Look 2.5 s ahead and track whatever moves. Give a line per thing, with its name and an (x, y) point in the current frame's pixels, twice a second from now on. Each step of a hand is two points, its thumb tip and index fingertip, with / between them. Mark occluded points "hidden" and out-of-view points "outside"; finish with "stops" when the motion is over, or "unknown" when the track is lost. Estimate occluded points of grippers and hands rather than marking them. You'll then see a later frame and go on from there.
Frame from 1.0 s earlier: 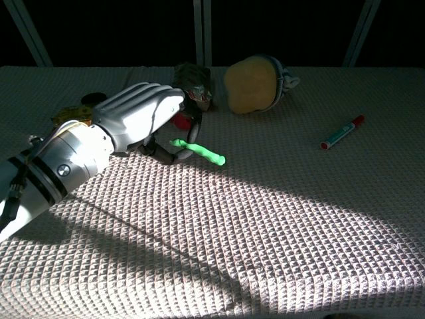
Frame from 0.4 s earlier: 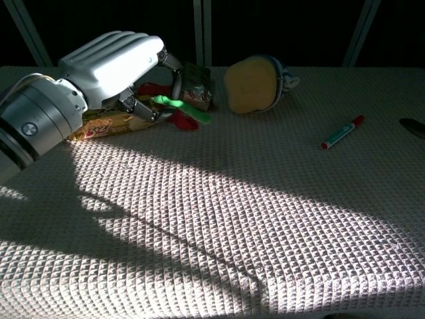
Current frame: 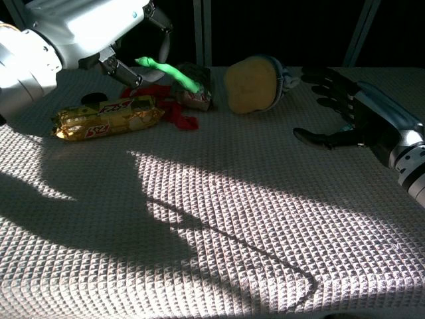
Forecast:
green clay stick: (170, 71) (175, 70) (178, 71) (181, 75) (181, 77) (182, 79)
left robot hand: (163, 73)/(161, 62) (167, 72)/(167, 60) (171, 73)/(170, 61) (175, 78)/(175, 66) stops
right robot hand: (294, 132)/(302, 70) (212, 102)/(186, 66) (199, 94)/(189, 72) (201, 96)/(199, 82) (200, 97)/(203, 86) (203, 97)/(205, 86)

